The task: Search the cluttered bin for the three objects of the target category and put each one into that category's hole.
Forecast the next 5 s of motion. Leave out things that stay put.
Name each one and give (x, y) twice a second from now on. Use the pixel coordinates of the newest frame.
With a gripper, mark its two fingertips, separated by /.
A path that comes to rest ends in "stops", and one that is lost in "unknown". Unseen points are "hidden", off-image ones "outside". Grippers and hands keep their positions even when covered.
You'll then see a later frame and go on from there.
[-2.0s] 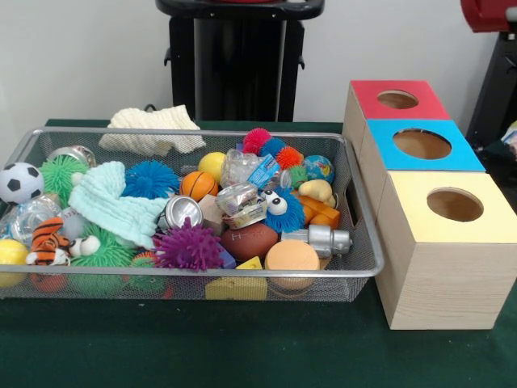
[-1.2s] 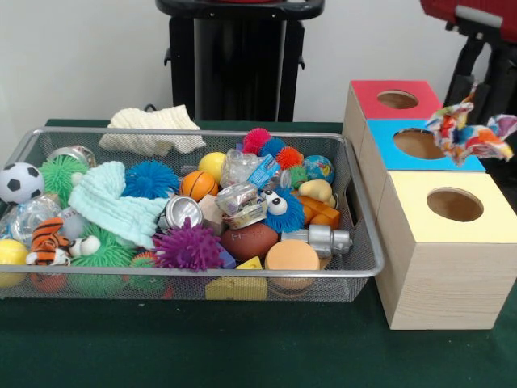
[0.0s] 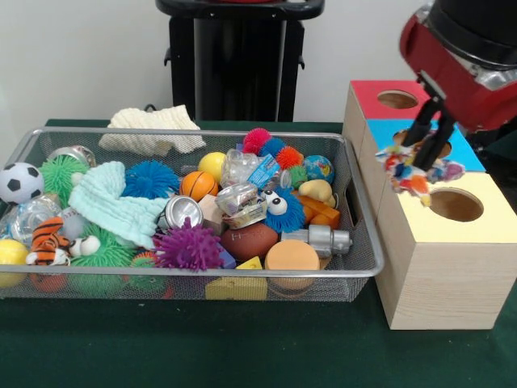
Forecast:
multicolored crumpled cloth: (417, 170) (477, 164) (464, 203) (429, 222) (457, 220) (471, 212) (404, 212) (382, 200) (422, 170) (442, 159) (438, 168)
gripper: (411, 151)/(410, 150) (482, 143)/(482, 143) (457, 179)/(456, 179) (412, 202)/(412, 202) (446, 201)/(446, 200) (465, 192)/(465, 191) (401, 194)/(401, 193) (375, 182)/(374, 182) (417, 151)/(417, 151) (436, 137)/(436, 137) (422, 154)/(421, 153)

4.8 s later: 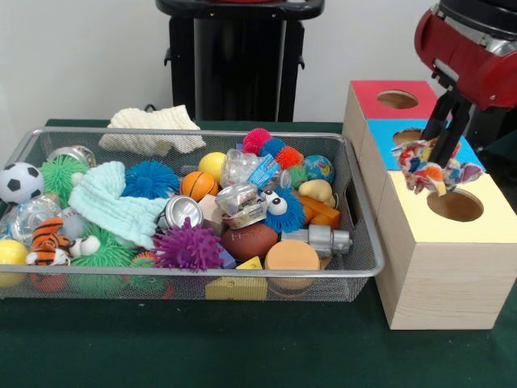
multicolored crumpled cloth: (434, 167) (443, 171) (456, 173) (480, 172) (479, 178) (451, 186) (422, 187) (427, 185) (444, 182) (454, 182) (448, 195)
gripper: (427, 147)/(426, 147) (426, 157)/(426, 157) (445, 156)/(445, 156) (474, 155)/(473, 155) (476, 159)/(476, 159) (440, 169)/(440, 169) (412, 170)/(412, 170) (416, 169)/(416, 169) (437, 166)/(437, 166) (446, 166)/(446, 165) (444, 175)/(443, 174)

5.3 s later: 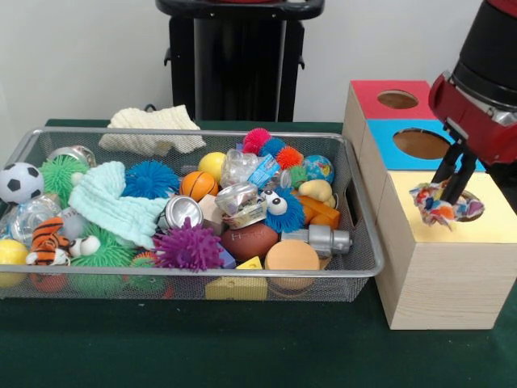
multicolored crumpled cloth: (443, 205) (443, 210) (455, 200) (472, 198) (474, 198) (467, 196) (453, 183) (443, 172) (443, 174) (436, 182) (437, 185)
gripper: (437, 188)/(437, 187) (433, 198)/(432, 197) (447, 184)/(446, 184) (467, 181)/(466, 181) (468, 183)/(467, 183) (465, 182)/(464, 182) (442, 165)/(442, 165) (439, 156)/(438, 155) (437, 157)/(437, 157) (430, 167)/(430, 167) (432, 170)/(431, 170)

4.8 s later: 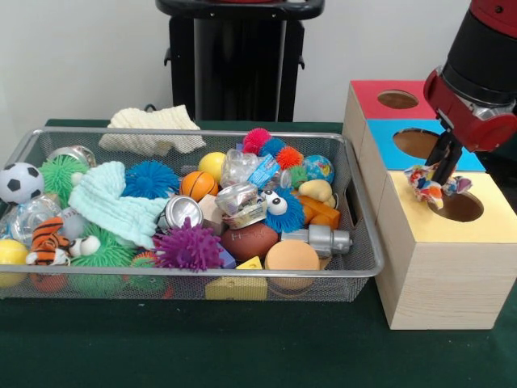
multicolored crumpled cloth: (435, 184) (439, 185) (439, 188) (451, 201) (451, 214) hidden hidden hidden hidden hidden hidden
gripper: (429, 170)/(429, 169) (434, 170)/(434, 170) (433, 173)/(433, 172) (449, 190)/(448, 190) (457, 206)/(456, 206) (444, 220)/(444, 220) (433, 228)/(433, 228) (432, 233)/(432, 233) (434, 234)/(434, 233) (442, 228)/(442, 227) (450, 217)/(450, 216)

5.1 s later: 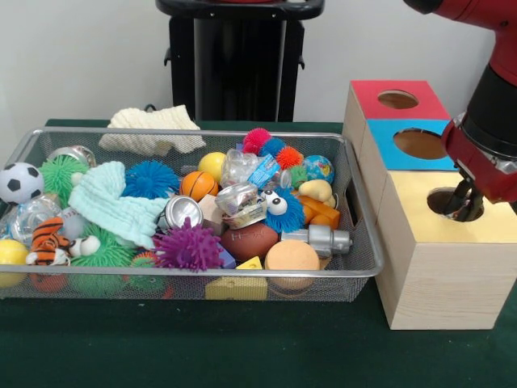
gripper: (450, 217)/(449, 217) (449, 225)/(433, 204) (449, 225)/(433, 204) (450, 224)/(434, 203) (447, 204)/(447, 204) (457, 190)/(457, 190) (450, 157)/(450, 157) (323, 124)/(323, 124) (160, 141)/(160, 141) (153, 180)/(153, 180) (184, 200)/(184, 200)

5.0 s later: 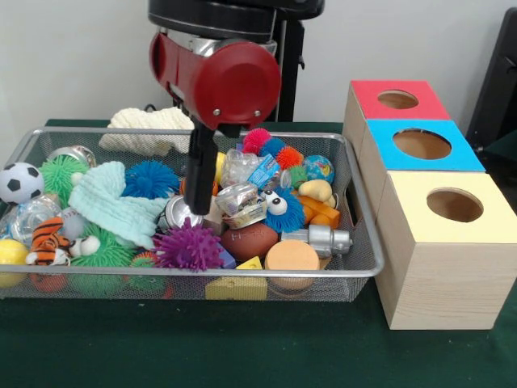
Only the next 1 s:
gripper: (184, 200)/(184, 200) (197, 201)/(197, 201) (182, 202)/(182, 202)

